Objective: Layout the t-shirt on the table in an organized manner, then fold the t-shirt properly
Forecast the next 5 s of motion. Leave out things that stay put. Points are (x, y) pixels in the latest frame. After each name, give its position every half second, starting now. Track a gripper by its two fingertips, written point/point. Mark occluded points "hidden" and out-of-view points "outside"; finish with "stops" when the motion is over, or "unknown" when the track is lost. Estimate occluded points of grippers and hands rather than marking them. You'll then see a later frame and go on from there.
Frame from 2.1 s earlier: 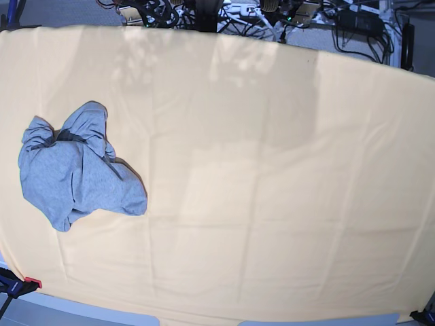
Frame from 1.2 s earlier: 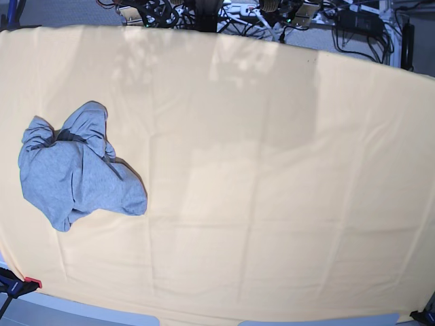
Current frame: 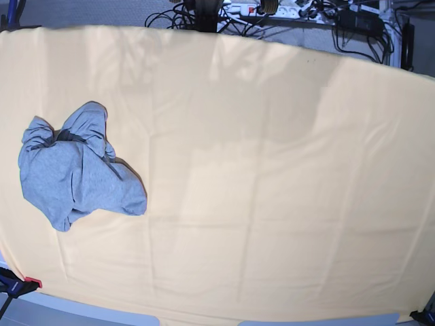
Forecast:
robot's left gripper: outside outside (321, 37)/(320, 36) (301, 102)/(300, 102) (197, 113)/(197, 112) (124, 140)/(123, 140) (112, 141)/(97, 121) (108, 143)/(94, 123) (109, 132)/(109, 132) (138, 159)/(131, 149) (215, 187)/(207, 175)
robot's right gripper: outside outside (54, 39)/(53, 40) (40, 111)/(39, 112) (34, 110)/(32, 111) (37, 106)/(36, 106) (37, 105)/(36, 105) (37, 105)/(36, 105) (54, 104)/(53, 105) (110, 93)/(87, 108) (106, 117)/(84, 126)

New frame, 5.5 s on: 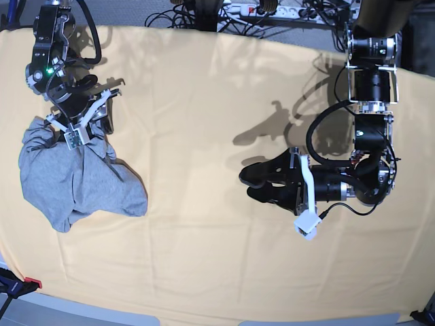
grey-blue t-shirt: (76, 170) (88, 165) (136, 133) (146, 129) (151, 130) (150, 130) (150, 130) (147, 130) (144, 131) (146, 130) (148, 132)
robot's left gripper: (253, 193)/(245, 180) (267, 193)/(259, 179) (271, 192)/(263, 178) (286, 181)/(278, 168) (262, 129)/(256, 114) (245, 95)/(240, 78) (220, 93)/(220, 92) (227, 95)/(227, 95) (306, 176)/(306, 176) (282, 128)/(272, 105) (227, 118)/(215, 94)
robot's right gripper: (113, 134)/(97, 140) (147, 130)/(145, 131) (225, 96)/(224, 99) (230, 104)/(211, 139) (107, 149)/(75, 163) (82, 106)/(53, 115) (88, 94)/(68, 98) (79, 107)/(77, 108) (28, 140)/(25, 141) (35, 132)/(32, 133) (38, 132)/(36, 133)

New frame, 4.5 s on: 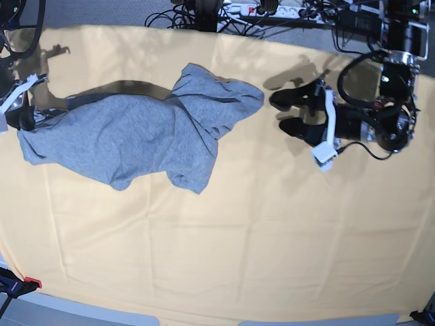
grey-blue t-shirt: (146, 130) (148, 132) (156, 142) (165, 173) (167, 171) (168, 171) (168, 176) (167, 179) stops
robot's left gripper: (282, 128)/(272, 105) (227, 118)/(215, 94) (253, 148)/(252, 145) (305, 232)/(304, 228) (302, 191)/(301, 188) (298, 196)/(296, 193) (306, 216)/(304, 214) (319, 231)/(297, 211) (316, 216)/(296, 196) (329, 236)/(308, 219) (340, 240)/(318, 225)
robot's right gripper: (35, 132)/(32, 133) (38, 132)/(36, 133) (38, 133)/(35, 134) (31, 140)/(28, 141) (32, 147)/(29, 149) (62, 173)/(60, 175) (50, 202)/(47, 202) (60, 188)/(44, 196) (96, 131)/(81, 146) (113, 115)/(96, 129) (114, 117)/(103, 128)

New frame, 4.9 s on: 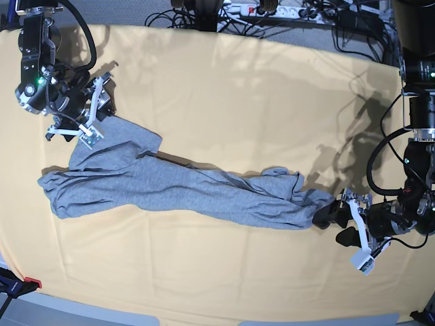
grey-blue t-shirt: (167, 180) (167, 182) (163, 168) (159, 154) (158, 148) (158, 148) (158, 147) (162, 144) (165, 140) (167, 133) (173, 120)
robot's left gripper: (340, 240)/(318, 225) (333, 234)/(314, 216) (325, 219)/(308, 201) (350, 221)/(336, 203) (345, 172)/(332, 154) (326, 133)/(309, 118) (291, 128)/(279, 120) (290, 129)/(290, 128) (320, 146)/(320, 145) (317, 140)/(317, 139) (324, 103)/(324, 101)
robot's right gripper: (117, 114)/(101, 131) (80, 132)/(78, 134) (48, 96)/(46, 98) (41, 61)/(39, 62) (22, 60)/(20, 61) (23, 64)/(21, 65) (23, 66)/(21, 67) (26, 73)/(24, 74) (23, 68)/(21, 70) (32, 29)/(30, 31) outside

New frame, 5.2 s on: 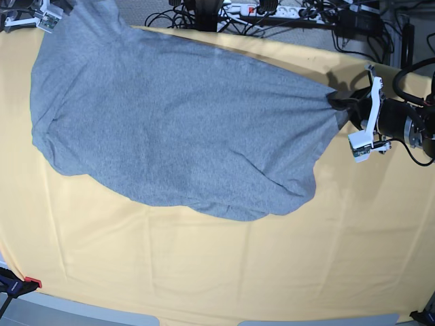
robot's left gripper: (331, 103)/(330, 102) (326, 65)/(326, 63) (337, 66)/(337, 64) (337, 66)/(337, 64) (335, 54)/(335, 50) (350, 100)/(344, 64) (347, 154)/(336, 120) (366, 190)/(351, 161) (375, 192)/(359, 168) stops
robot's right gripper: outside outside outside outside outside (36, 0)/(20, 18) (23, 56)/(4, 73) (17, 125)/outside (29, 156)/(18, 156) (54, 154)/(48, 150) (60, 151)/(60, 151)

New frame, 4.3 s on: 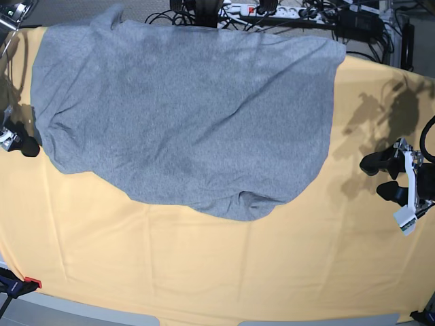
grey-blue t-shirt: (181, 111) (181, 111) (180, 111) (182, 110) (186, 109) (188, 108) (189, 109) (189, 109) (189, 109) (191, 108) (194, 107)
robot's right gripper: (37, 157)/(29, 153) (63, 147)/(62, 147) (28, 171)/(27, 171) (21, 130)/(20, 130) (34, 104)/(32, 104) (43, 76)/(31, 83) (56, 139)/(40, 151) (76, 162)/(63, 167) (88, 155)/(79, 159) (93, 149)/(90, 150) (112, 134)/(110, 136)

